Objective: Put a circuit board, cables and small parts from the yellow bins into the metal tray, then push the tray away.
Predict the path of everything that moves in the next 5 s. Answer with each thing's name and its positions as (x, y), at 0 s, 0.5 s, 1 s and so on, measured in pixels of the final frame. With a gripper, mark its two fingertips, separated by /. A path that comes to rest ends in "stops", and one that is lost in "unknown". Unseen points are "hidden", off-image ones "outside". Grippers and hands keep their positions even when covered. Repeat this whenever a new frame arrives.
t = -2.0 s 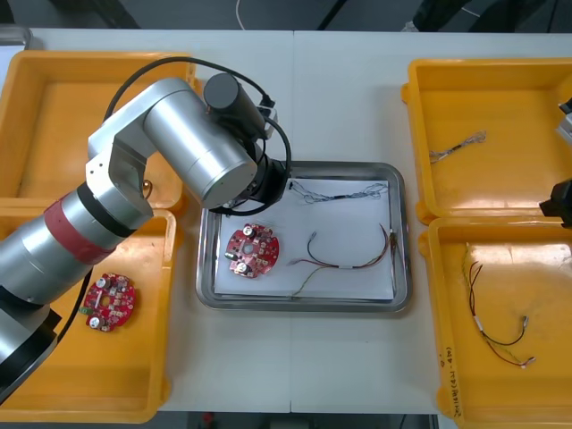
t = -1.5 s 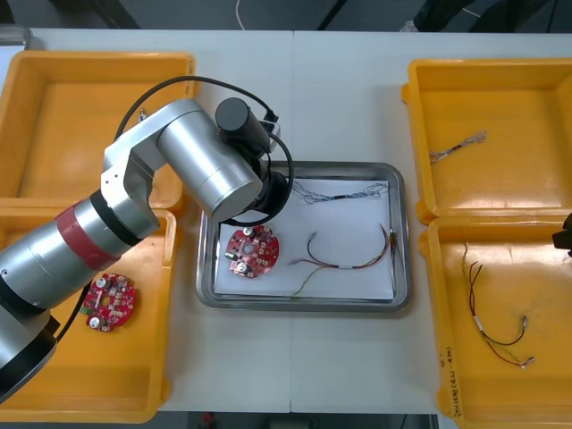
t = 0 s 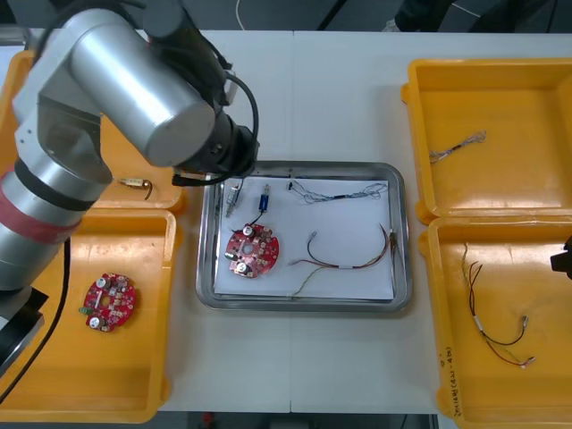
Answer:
metal tray with paper liner: (304, 236) (304, 236) (304, 236) (304, 236) (304, 236) (304, 236) (304, 236) (304, 236) (303, 234) (302, 220) (299, 199)
round red circuit board: (253, 250) (253, 250) (253, 250) (253, 250) (253, 250) (253, 250) (253, 250) (253, 250) (252, 248) (251, 235) (250, 214)
small blue solenoid: (264, 203) (264, 203) (264, 203) (264, 203) (264, 203) (264, 203) (264, 203) (264, 203) (263, 201) (262, 188) (261, 170)
small silver solenoid: (234, 193) (234, 193) (234, 193) (234, 193) (234, 193) (234, 193) (234, 193) (234, 193) (234, 191) (232, 179) (231, 160)
thin gray wire bundle: (337, 192) (337, 192) (337, 192) (337, 192) (337, 192) (337, 192) (337, 192) (337, 192) (336, 190) (334, 177) (331, 159)
red, black and yellow cable: (342, 260) (342, 260) (342, 260) (342, 260) (342, 260) hidden (342, 260) hidden (341, 256) (339, 244) (337, 223)
robot's left gripper: (247, 167)/(217, 164) (165, 135)/(132, 139) (94, 141)/(61, 141) (47, 190)/(12, 193) (22, 203)/outside (32, 203)/outside (33, 207)/outside (37, 219)/(2, 222) stops
robot's right gripper: (554, 264)/outside (539, 262)/outside (462, 248)/(487, 234) (374, 275)/(390, 247) (344, 285)/(352, 254) (302, 306)/(305, 274) (304, 317)/(304, 285) (301, 319)/(301, 288) (302, 308)/(302, 297) (303, 298)/(303, 289) (295, 271)/(295, 263)

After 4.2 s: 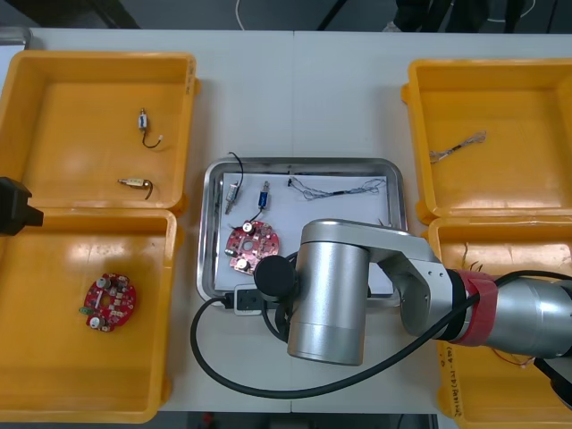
metal tray with paper liner: (303, 232) (301, 212) (298, 191) (299, 170) (302, 149) (298, 129) (295, 117) (295, 105) (295, 95) (297, 90) (300, 84)
round red circuit board: (252, 247) (251, 226) (250, 206) (252, 185) (255, 163) (252, 143) (250, 130) (250, 119) (249, 110) (252, 104) (256, 98)
small blue solenoid: (263, 199) (261, 181) (260, 162) (262, 142) (267, 122) (266, 105) (263, 93) (263, 82) (260, 74) (263, 67) (266, 61)
small silver solenoid: (233, 189) (232, 171) (231, 153) (234, 134) (239, 113) (239, 96) (237, 84) (237, 73) (235, 65) (238, 59) (240, 54)
thin gray wire bundle: (335, 189) (333, 170) (330, 151) (332, 133) (336, 115) (334, 99) (331, 87) (329, 77) (325, 68) (327, 62) (329, 55)
red, black and yellow cable: (341, 256) (338, 236) (336, 215) (337, 193) (338, 172) (335, 153) (331, 142) (331, 129) (330, 117) (333, 112) (335, 106)
robot's right gripper: (302, 307)/(302, 298) (302, 290)/(302, 282) (296, 260)/(296, 252) (300, 238)/(300, 231) (300, 213)/(301, 206) (296, 191)/(297, 184) (290, 176)/(290, 170) (290, 162)/(290, 156) (292, 151)/(292, 145) (295, 141)/(295, 135) (296, 145)/(297, 122)

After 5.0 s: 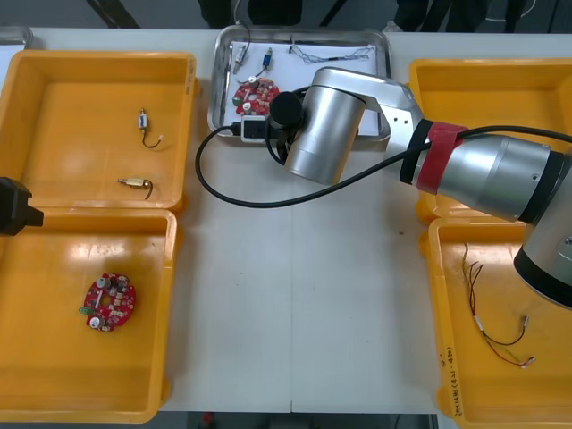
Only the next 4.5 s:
robot's right gripper: (296, 145)/(297, 122) (302, 148)/(305, 119) (325, 164)/(336, 134) (367, 131)/(390, 103) (444, 156)/(475, 144) (525, 204)/(558, 198) (563, 241)/outside outside outside outside

